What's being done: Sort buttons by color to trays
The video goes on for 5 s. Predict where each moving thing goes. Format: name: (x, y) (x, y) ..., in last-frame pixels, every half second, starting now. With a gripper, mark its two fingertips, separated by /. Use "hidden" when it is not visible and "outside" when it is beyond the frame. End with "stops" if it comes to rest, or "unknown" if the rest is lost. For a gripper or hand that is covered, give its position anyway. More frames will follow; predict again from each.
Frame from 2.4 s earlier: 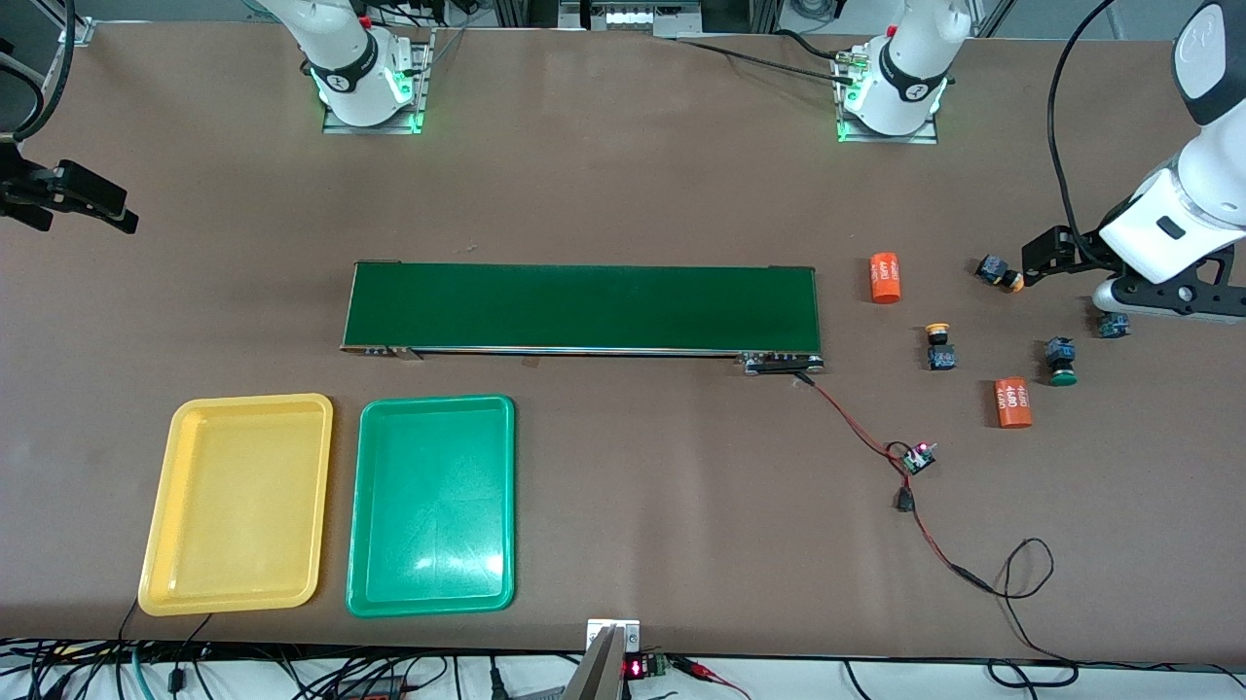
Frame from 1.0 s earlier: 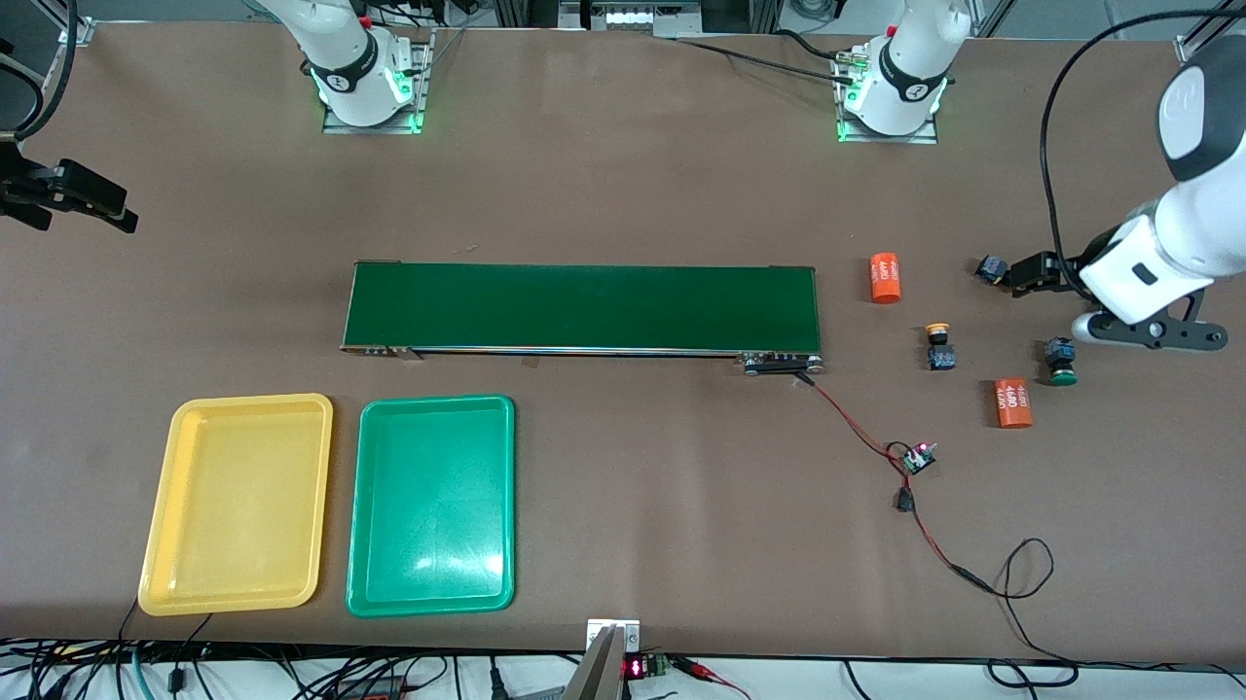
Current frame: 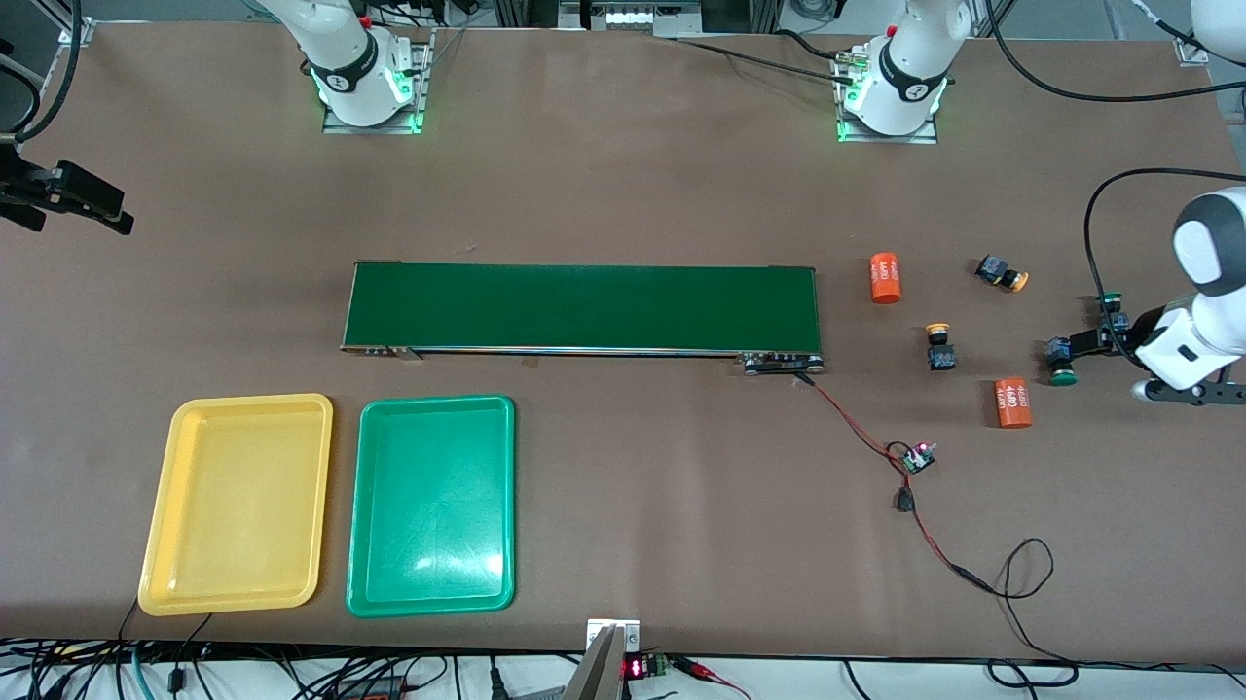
green push button: (1061, 362) (1061, 362) (1061, 362) (1020, 357) (976, 353) (948, 350) hidden hidden (738, 305) (728, 305) (719, 305)
robot's left gripper: (1071, 354)/(1131, 356) (1037, 356)/(1090, 361) (1044, 358)/(1075, 361) (1047, 349)/(1066, 353) (1022, 341)/(1042, 344) (871, 325)/(891, 328) (764, 298)/(783, 299) (742, 299)/(760, 300) (731, 299)/(769, 300) (729, 295)/(785, 297) (877, 349)/(939, 342)

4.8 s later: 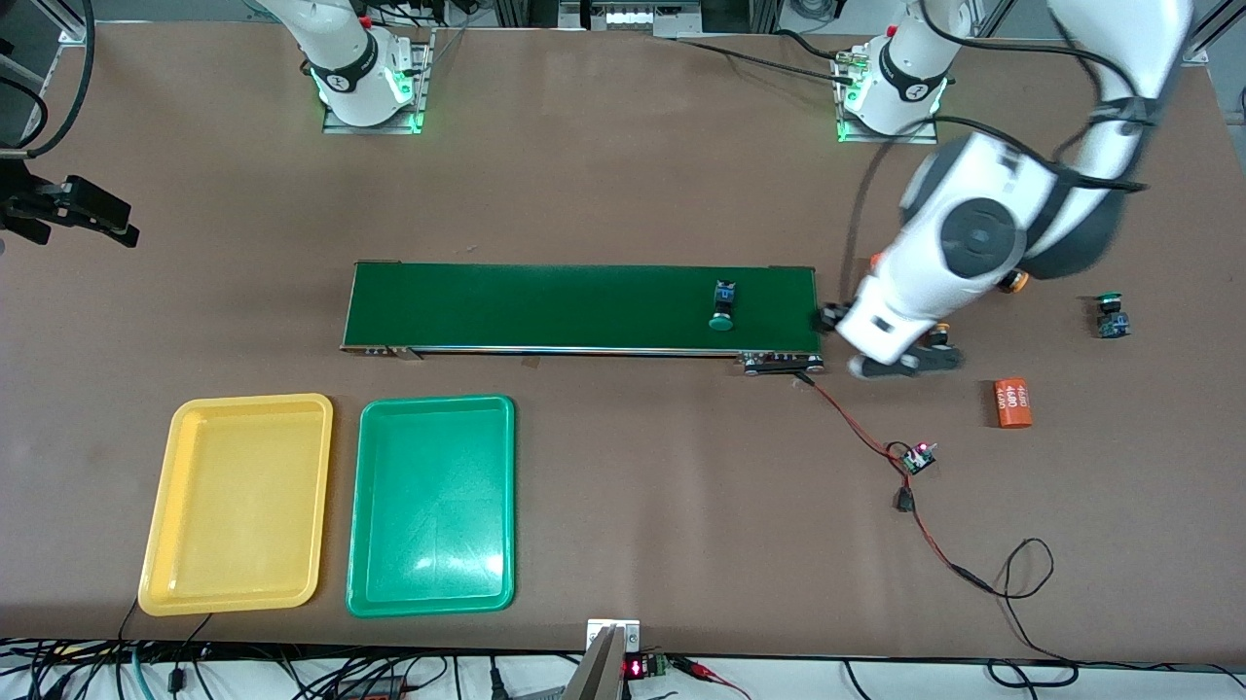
green push button: (722, 305) (711, 305) (699, 305) (688, 305) (676, 305) (665, 305) (654, 305) (643, 305) (633, 305) (623, 305) (611, 305)
orange cylinder: (1012, 402) hidden (1012, 402) (1011, 402) (1007, 402) (968, 388) (934, 375) hidden (750, 301) (742, 297) (723, 300)
robot's left gripper: (825, 329)/(884, 323) (963, 381)/(1025, 378) (995, 401)/(1053, 404) (994, 404)/(1044, 409) (996, 402)/(1023, 404) (967, 390)/(996, 396) (899, 356)/(921, 377) (780, 309)/(789, 337) (745, 285)/(750, 313) (741, 269)/(748, 320) (797, 279)/(822, 330)
robot's right gripper: (50, 237)/(132, 240) (50, 239)/(131, 242) (49, 239)/(131, 243) (49, 239)/(130, 243) (65, 250)/(144, 253) (81, 262)/(158, 265) (78, 262)/(155, 265) (86, 266)/(161, 269) (89, 278)/(162, 282) (98, 279)/(170, 282) (147, 293)/(214, 292)

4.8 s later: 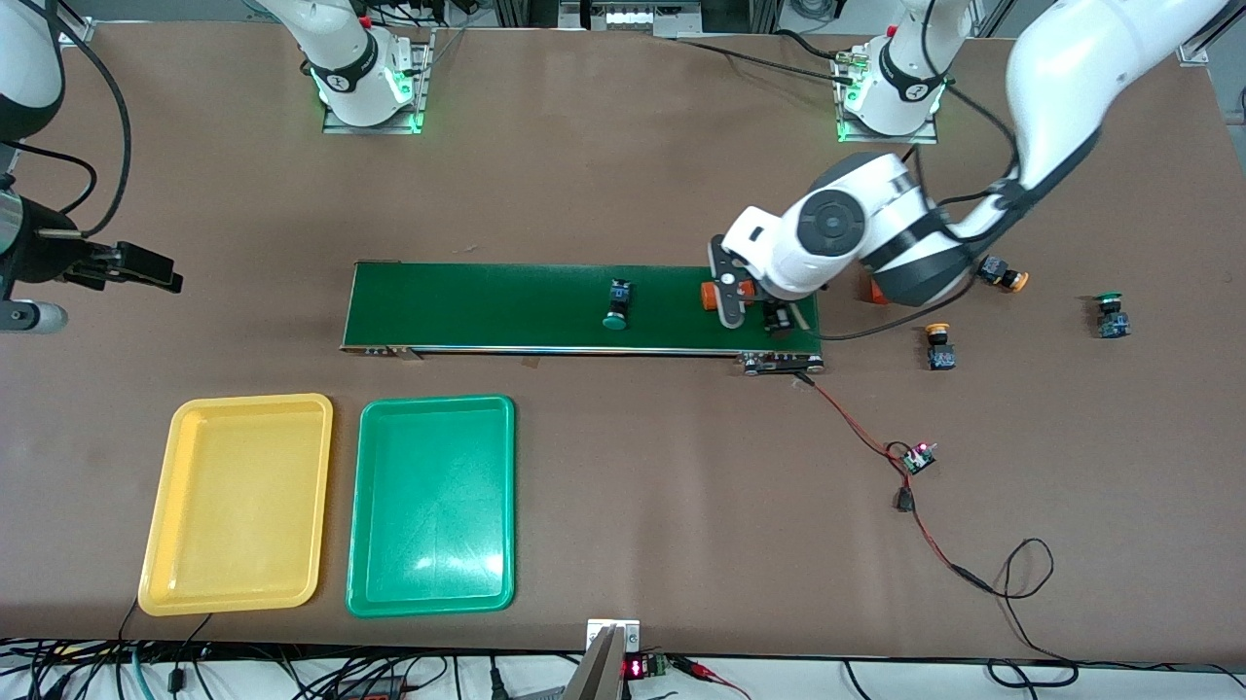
green push button: (617, 305) (604, 305) (591, 305) (578, 305) (565, 305) (559, 305) hidden (541, 319) (512, 349) (458, 403) (429, 429)
yellow push button: (940, 346) (940, 346) (940, 346) (940, 346) (940, 346) (940, 346) (940, 347) (937, 350) (883, 335) (788, 305) (744, 295)
orange cylinder: (728, 296) (717, 305) (704, 303) (691, 300) (678, 299) (665, 299) (652, 299) (639, 299) (625, 299) (612, 299) (599, 299)
robot's left gripper: (758, 269)/(769, 322) (843, 307)/(881, 348) (927, 344)/(977, 362) (942, 351)/(995, 361) (927, 348)/(977, 350) (934, 356)/(985, 357) (918, 355)/(965, 354) (919, 349)/(939, 348) (903, 354)/(925, 356) (769, 309)/(791, 313) (733, 299)/(762, 303)
robot's right gripper: (108, 284)/(178, 286) (205, 310)/(268, 306) (346, 323)/(408, 322) (468, 305)/(526, 304) (499, 303)/(554, 308) (514, 304)/(567, 309) (519, 298)/(557, 302) (524, 306)/(543, 308) (461, 368)/(480, 372) (427, 412)/(446, 415) (404, 446)/(423, 446)

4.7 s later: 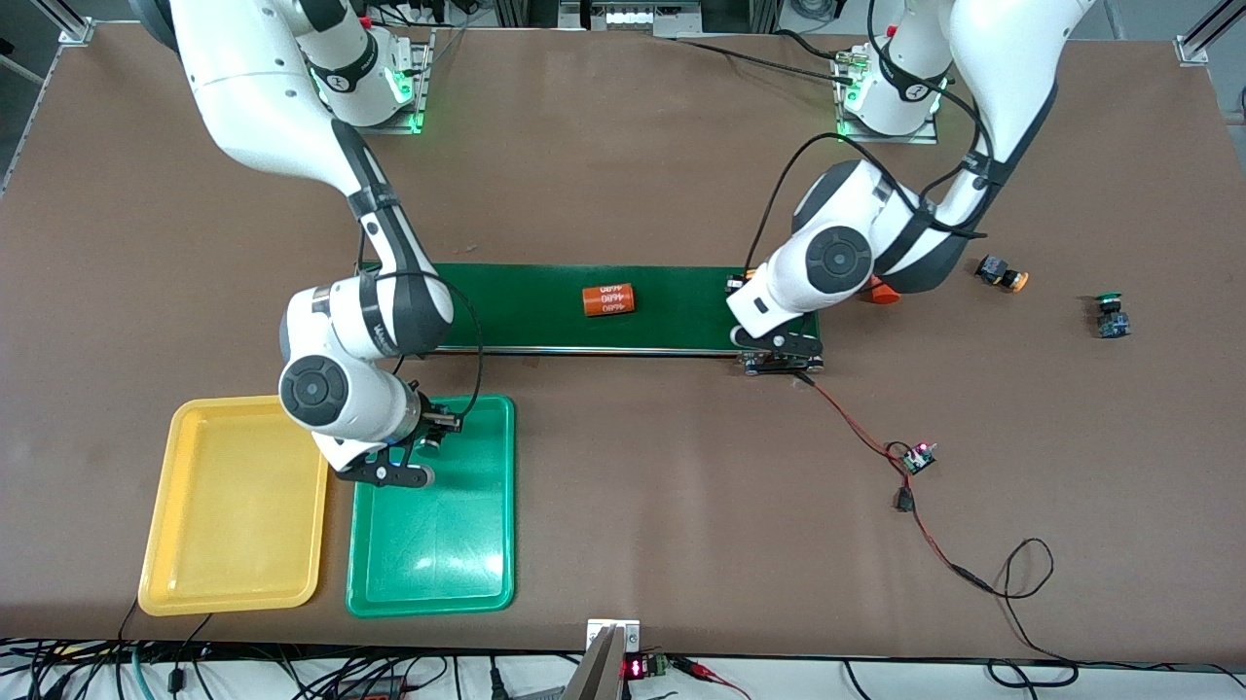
green push button: (438, 424) (423, 433) (408, 441) stops
green push button: (1112, 315) (1112, 315) (1112, 315) (1112, 315) (1112, 315) (1112, 315) (1112, 314) (1101, 316) (1009, 316) (861, 310) (783, 303)
yellow push button: (751, 294) (740, 296) (729, 299) (716, 299) (703, 299) (691, 299) (679, 299) (667, 299) (655, 299) (642, 299) (629, 299)
orange cylinder: (607, 299) (594, 299) (581, 299) (568, 299) (555, 299) (542, 299) (530, 299) (519, 299) (507, 299) (494, 299) (481, 299)
robot's left gripper: (743, 295)/(765, 299) (729, 300)/(770, 306) (779, 312)/(833, 310) (929, 346)/(979, 334) (1032, 335)/(1090, 328) (1084, 322)/(1139, 323) (1090, 322)/(1129, 325) (1101, 323)/(1121, 325) (988, 331)/(1008, 335) (846, 319)/(864, 322) (759, 312)/(777, 315)
robot's right gripper: (425, 426)/(444, 428) (400, 447)/(419, 446) (395, 442)/(413, 440) (354, 451)/(407, 448) (276, 430)/(338, 436) (146, 392)/(214, 406) (88, 348)/(163, 360) (106, 345)/(181, 354) (166, 353)/(232, 360) (243, 341)/(309, 346) (275, 338)/(340, 342)

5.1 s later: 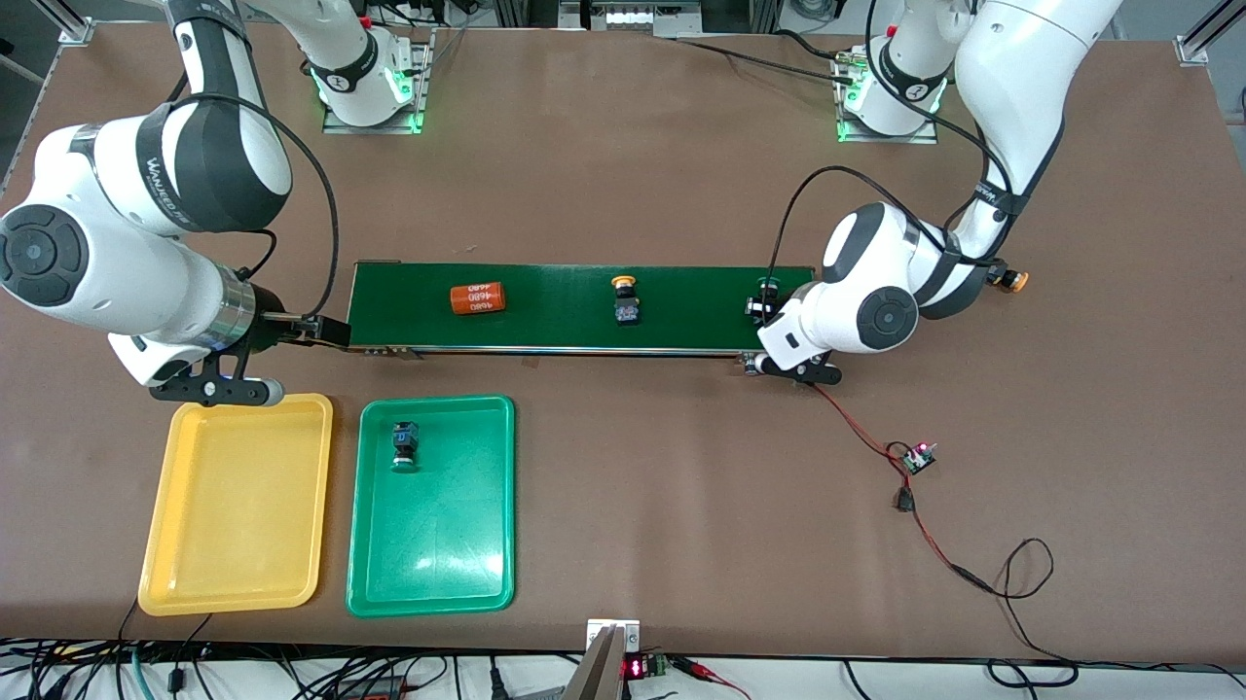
green push button: (767, 301) (752, 300) (740, 299) (727, 299) (713, 299) (701, 299) (689, 299) (676, 299) (663, 299) (650, 299) (638, 299)
yellow push button: (625, 299) (614, 299) (601, 299) (588, 299) (575, 299) (564, 299) (557, 299) hidden hidden hidden (331, 426)
yellow push button: (1001, 274) (1001, 274) (1001, 274) (1001, 274) (1001, 274) (1001, 274) (1005, 274) (1017, 273) (973, 278) (885, 289) (797, 300)
orange cylinder: (477, 299) (466, 299) (453, 298) (439, 297) (425, 297) (413, 297) (400, 297) (387, 297) (376, 297) (366, 296) (355, 296)
robot's left gripper: (755, 310)/(772, 313) (744, 308)/(787, 315) (832, 315)/(885, 315) (983, 332)/(1033, 314) (1021, 314)/(1060, 278) (990, 295)/(1021, 259) (983, 285)/(1006, 255) (989, 278)/(1002, 262) (1019, 294)/(1036, 278) (923, 309)/(947, 301) (778, 300)/(801, 296)
robot's right gripper: (276, 338)/(341, 343) (299, 334)/(364, 339) (359, 325)/(423, 326) (427, 318)/(487, 317) (482, 306)/(539, 306) (509, 309)/(564, 309) (511, 310)/(565, 310) (509, 310)/(560, 310) (522, 310)/(544, 311) (477, 355)/(501, 358) (344, 424)/(368, 428)

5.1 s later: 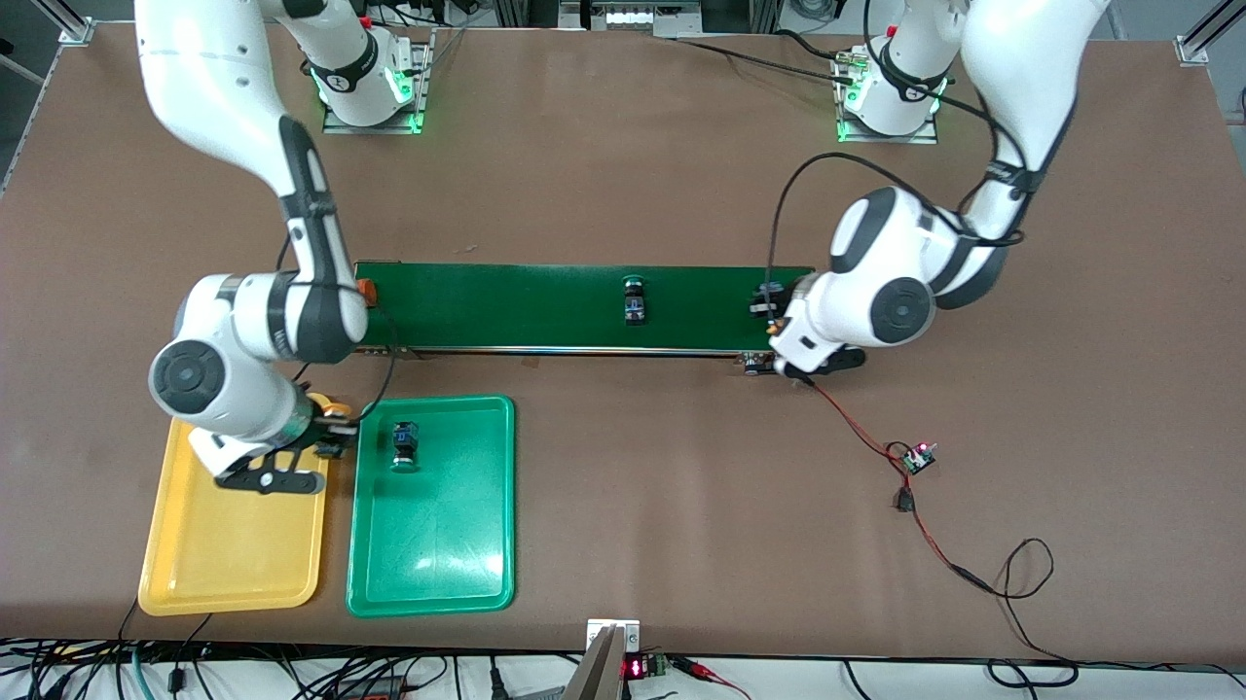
green push button: (635, 299) (622, 299) (609, 299) (595, 299) (582, 299) (569, 299) (559, 299) (547, 299) hidden hidden hidden
yellow push button: (331, 426) (299, 431) (275, 436) (278, 438) (283, 439) hidden (284, 439) stops
yellow push button: (773, 303) (745, 302) (719, 301) (705, 301) (693, 301) (680, 301) (669, 301) (657, 301) (646, 301) (634, 301) (625, 301)
orange cylinder: (352, 296) (327, 318) (307, 336) (306, 336) (306, 336) hidden hidden (306, 336) stops
orange cylinder: hidden hidden hidden (884, 278) (884, 278) (884, 278) (889, 280) (879, 292) (851, 302) (813, 307) (781, 311)
robot's left gripper: (754, 301)/(776, 298) (716, 293)/(748, 292) (735, 285)/(789, 285) (870, 308)/(928, 302) (890, 283)/(941, 285) (869, 275)/(916, 277) (873, 275)/(898, 276) (890, 291)/(917, 293) (804, 282)/(830, 294) (800, 297)/(813, 323) (785, 297)/(789, 324)
robot's right gripper: (317, 441)/(342, 443) (259, 453)/(285, 450) (262, 446)/(285, 442) (264, 449)/(297, 442) (263, 453)/(317, 442) (306, 424)/(362, 415) (380, 372)/(436, 368) (456, 329)/(513, 331) (472, 315)/(527, 317) (482, 310)/(535, 311) (489, 314)/(521, 315)

